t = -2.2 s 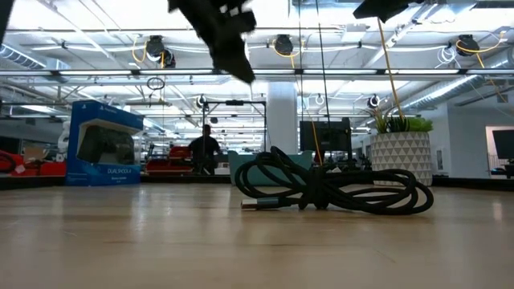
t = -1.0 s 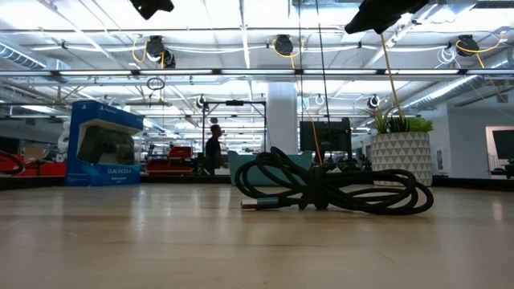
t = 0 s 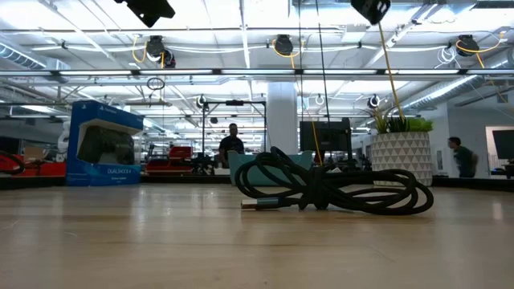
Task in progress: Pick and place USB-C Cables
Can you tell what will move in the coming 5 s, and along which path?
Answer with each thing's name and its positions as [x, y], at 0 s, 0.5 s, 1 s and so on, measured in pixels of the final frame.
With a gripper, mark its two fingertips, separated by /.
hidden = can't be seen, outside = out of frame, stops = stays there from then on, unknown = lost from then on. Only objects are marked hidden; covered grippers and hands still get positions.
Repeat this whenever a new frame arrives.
robot's left gripper: [173, 14]/[173, 14] [177, 10]/[176, 9] [177, 10]/[176, 9] [177, 10]/[176, 9] [177, 10]/[176, 9] [179, 8]/[178, 6] stops
robot's right gripper: outside outside outside [350, 22]/[349, 24] [353, 84]/[346, 96] [362, 131]/[348, 144] [362, 158]/[347, 167] [364, 182]/[352, 186] [351, 186]/[343, 186] [362, 192]/[356, 194] [341, 184]/[335, 182]

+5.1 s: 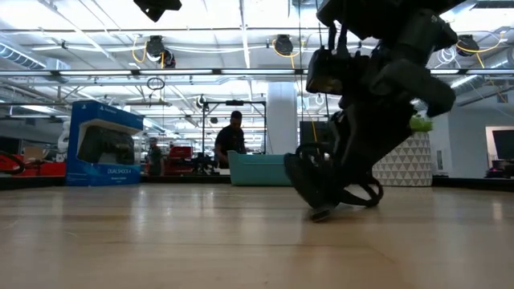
coiled black USB-C cable: [331, 182] [328, 181] [317, 181] [299, 97] [304, 29] [311, 9] [304, 16] [292, 41] [279, 81] [266, 121] [263, 143]
robot's left gripper: [180, 7]/[179, 5] [180, 7]/[179, 5] [180, 7]/[179, 5] [180, 7]/[179, 5] [181, 8]/[180, 6] [183, 5]/[182, 4] outside [196, 6]/[196, 5] outside [201, 4]/[201, 3] [200, 6]/[200, 5]
robot's right gripper: [339, 181]/[332, 180] [351, 183]/[343, 184] [346, 180]/[345, 180] [323, 104]/[322, 104] [327, 43]/[326, 44] [330, 21]/[330, 22] [329, 20]/[329, 21] [308, 37]/[309, 38] [286, 47]/[286, 48] [273, 117]/[273, 117] [279, 143]/[279, 143]

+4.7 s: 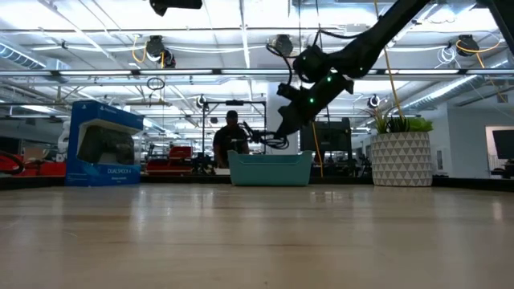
coiled black USB-C cable: [261, 137] [264, 147] [264, 171] stops
robot's left gripper: [201, 4]/[200, 3] [200, 7]/[200, 6] [200, 7]/[200, 6] [200, 7]/[200, 6] [199, 9]/[199, 8] [197, 11]/[197, 10] [198, 33]/[197, 32] [196, 44]/[196, 43] [196, 45]/[195, 44] [189, 47]/[189, 46] [183, 48]/[183, 47]
robot's right gripper: [275, 135]/[275, 135] [280, 145]/[281, 145] [279, 146]/[281, 146] [273, 112]/[276, 112] [283, 61]/[283, 61] [326, 14]/[326, 14] [358, 28]/[358, 28] [374, 59]/[374, 59] [390, 72]/[390, 72] [399, 57]/[399, 57] [405, 42]/[405, 42]

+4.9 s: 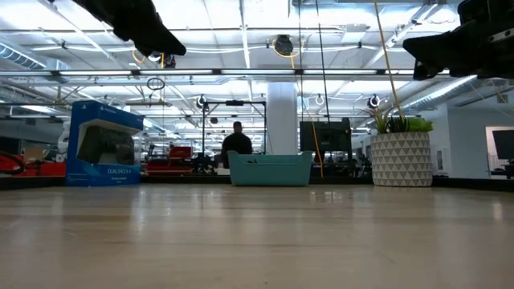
robot's left gripper: [186, 51]/[185, 50] [158, 38]/[157, 37] [147, 37]/[146, 36] [148, 58]/[147, 57] [140, 70]/[139, 70] [127, 71]/[127, 71] [122, 68]/[121, 68] [117, 74]/[116, 73] [120, 71]/[120, 71] [112, 48]/[111, 48] [111, 51]/[111, 51]
robot's right gripper: [405, 43]/[405, 43] [403, 48]/[403, 48] [402, 65]/[402, 65] stops

